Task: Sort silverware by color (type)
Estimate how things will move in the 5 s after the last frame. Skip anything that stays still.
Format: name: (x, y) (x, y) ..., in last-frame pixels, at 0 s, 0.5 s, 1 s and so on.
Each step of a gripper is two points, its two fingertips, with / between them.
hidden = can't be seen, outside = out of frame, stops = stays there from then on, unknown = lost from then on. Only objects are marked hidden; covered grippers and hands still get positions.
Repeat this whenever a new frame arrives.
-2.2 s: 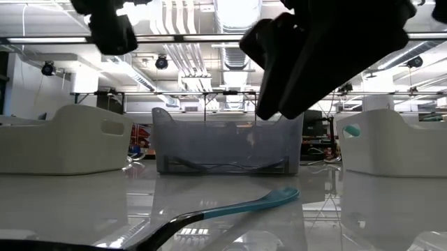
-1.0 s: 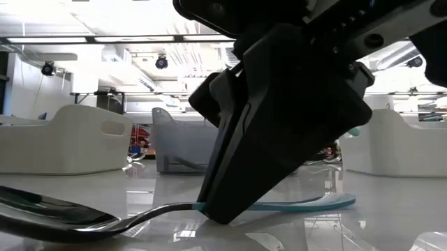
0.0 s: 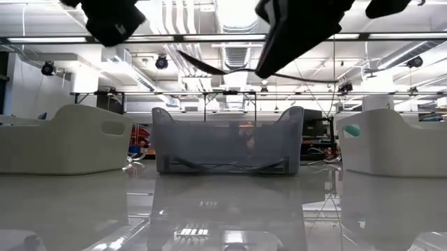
blue-handled spoon: (257, 70) (249, 34) (234, 25) (236, 22) (227, 23) (181, 29) (134, 35) (92, 44) (71, 68) hidden hidden
robot's left gripper: (143, 19)/(137, 6) (178, 20)/(176, 9) (207, 13)/(211, 6) (206, 5)/outside outside outside (139, 29)/(139, 29) (86, 31)/(86, 31) (71, 55)/(71, 54) (74, 66)/(74, 61) (27, 77)/(24, 66)
robot's right gripper: (260, 67)/(260, 67) (248, 34)/(248, 34) (236, 21)/(236, 21) (236, 21)/(236, 21) (236, 21)/(236, 21) (231, 8)/(234, 6) (247, 20)/(250, 18) (252, 30)/(254, 30) (252, 31)/(254, 30) (252, 31)/(254, 30) (254, 35)/(257, 36)

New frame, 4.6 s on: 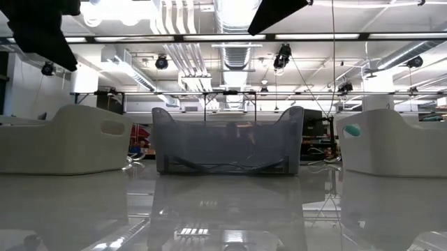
green-handled spoon: hidden hidden hidden hidden hidden hidden hidden (38, 74) (94, 36) (140, 10) (146, 21)
robot's left gripper: (74, 69)/(75, 65) (18, 73)/(13, 59) outside outside outside outside outside (35, 81)/(28, 80) outside outside outside
robot's right gripper: (252, 31)/(254, 30) (254, 35)/(257, 37) (254, 35)/(257, 36) (251, 32)/(254, 34) (248, 29)/(251, 32) (247, 29)/(250, 32) (244, 26)/(248, 29) (244, 26)/(248, 29) (237, 21)/(241, 25) (233, 24)/(238, 27) (224, 28)/(229, 33)

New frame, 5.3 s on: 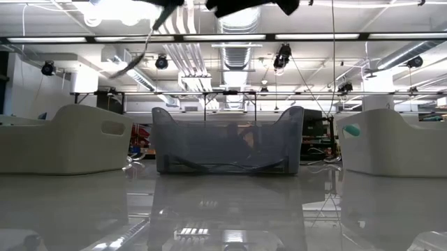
green-handled spoon: (148, 33) (152, 44) (156, 50) (157, 49) (161, 49) (169, 50) (211, 50) (275, 49) (354, 52) (410, 75) (420, 103)
robot's left gripper: (177, 6)/(179, 5) (172, 30)/(175, 29) (174, 27)/(177, 26) (174, 27)/(178, 26) (176, 28)/(179, 27) (183, 23)/(187, 22) (186, 23)/(189, 22) (183, 18)/(192, 12) stops
robot's right gripper: (211, 10)/(217, 16) outside/(214, 5) (198, 5)/(205, 11) (192, 6)/(199, 11) (184, 0)/(191, 7) (183, 4)/(189, 10) (185, 7)/(188, 9) (221, 9)/(223, 11) (325, 23)/(326, 24) (365, 47)/(365, 47) (373, 71)/(373, 71)

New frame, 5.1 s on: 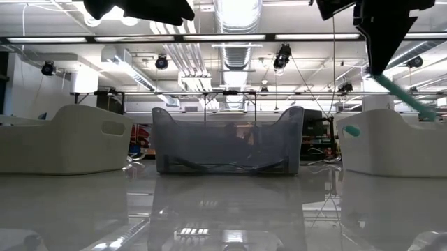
green-handled spoon: (421, 109) (395, 137) stops
dark metal spoon: hidden hidden hidden hidden hidden hidden (1, 162) (94, 38) (205, 71) (226, 123) (228, 162)
robot's left gripper: (182, 21)/(191, 16) (119, 61)/(115, 47) outside outside outside outside outside (120, 41)/(120, 41) (241, 58)/(241, 58) (240, 103)/(240, 103) (231, 90)/(233, 89)
robot's right gripper: (380, 72)/(378, 70) (376, 66)/(373, 65) (331, 42)/(330, 48) (324, 33)/(325, 40) (322, 34)/(323, 40) (322, 33)/(322, 40) (320, 32)/(320, 39) (311, 33)/(312, 39) stops

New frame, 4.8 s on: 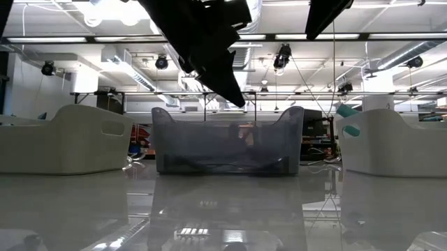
blue-handled spoon: hidden hidden hidden hidden hidden hidden hidden hidden (59, 91) (153, 55) (111, 80)
robot's left gripper: (238, 103)/(240, 104) (149, 58)/(147, 56) outside outside outside outside outside outside (65, 91)/(65, 91) (156, 59)/(156, 59) (116, 79)/(116, 79)
robot's right gripper: (309, 33)/(310, 38) (309, 33)/(309, 38) (306, 33)/(306, 37) (308, 33)/(306, 37) (309, 34)/(305, 37) (309, 34)/(305, 37) (308, 33)/(304, 37) (306, 33)/(303, 37) (306, 61)/(306, 62) (283, 73)/(285, 74) (277, 88)/(278, 88)

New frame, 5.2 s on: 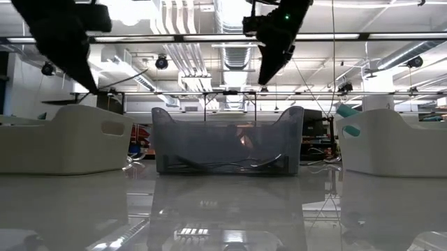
blue-handled spoon: (94, 90) (81, 106) hidden hidden hidden hidden hidden hidden hidden hidden hidden
robot's left gripper: (96, 93)/(96, 93) (84, 110)/(84, 110) (101, 76)/(99, 74) (131, 80)/(135, 79) (191, 121)/(193, 119) (212, 156)/(214, 156) (211, 165)/(213, 165) (212, 167)/(213, 167) (214, 166)/(215, 166) (234, 105)/(234, 105) (224, 101)/(224, 101)
robot's right gripper: (262, 85)/(264, 85) (258, 81)/(259, 83) (259, 82)/(258, 84) (267, 95)/(268, 96) (270, 101)/(272, 102) (271, 103)/(272, 104) (275, 104)/(277, 105) stops

